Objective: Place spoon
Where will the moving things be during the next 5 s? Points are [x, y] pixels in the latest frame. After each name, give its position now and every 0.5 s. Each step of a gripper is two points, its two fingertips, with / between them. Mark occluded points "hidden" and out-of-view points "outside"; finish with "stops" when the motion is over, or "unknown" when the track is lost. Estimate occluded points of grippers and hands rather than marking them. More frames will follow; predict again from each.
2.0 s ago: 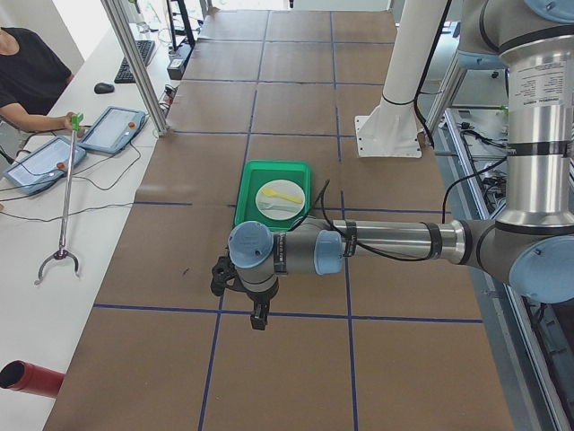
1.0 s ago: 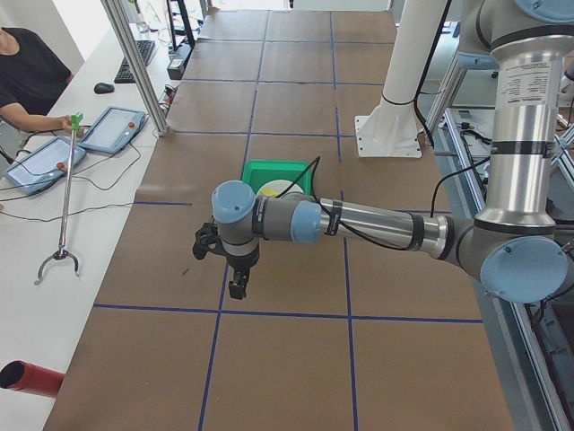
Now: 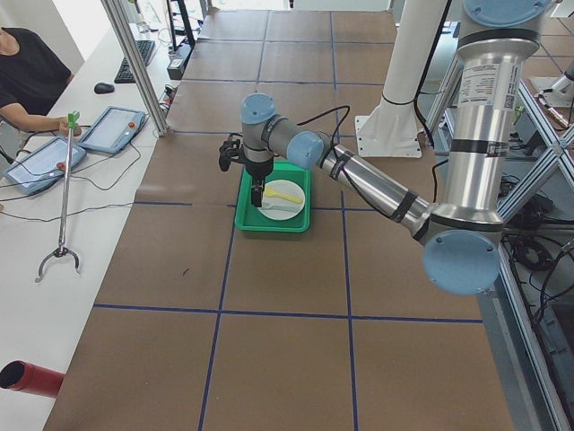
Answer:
yellow plastic spoon: [282, 196] [282, 196] [282, 196] [282, 196] [282, 196] [282, 194] [282, 192] [281, 188] [281, 177] [280, 165] [278, 170]
black robot gripper: [256, 207]/[257, 203] [267, 197]/[268, 193] [273, 196]/[274, 192] [277, 200]/[278, 196] [280, 202]/[281, 198] [281, 200]/[282, 195] [281, 197]/[282, 193] [282, 193]/[282, 189] [281, 181]/[281, 177] [281, 169]/[281, 165] [279, 173]/[279, 170]

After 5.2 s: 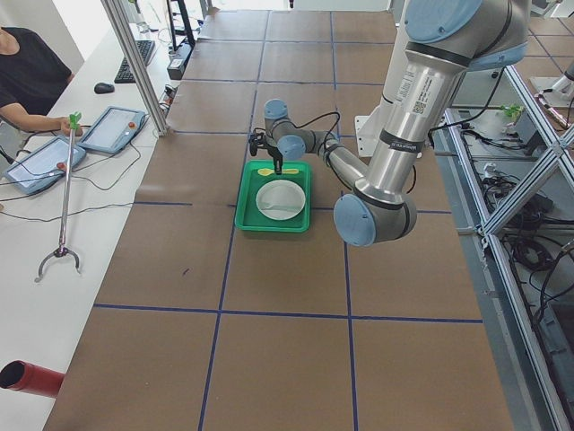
black robot gripper: [278, 174]/[278, 171] [274, 170]/[274, 167] [270, 166]/[270, 163] [265, 162]/[266, 158] [229, 182]/[232, 179] [212, 225]/[216, 223] [230, 291]/[234, 288] [248, 307]/[251, 303] [266, 324]/[268, 319] [274, 332]/[274, 327] [272, 333]/[273, 328]

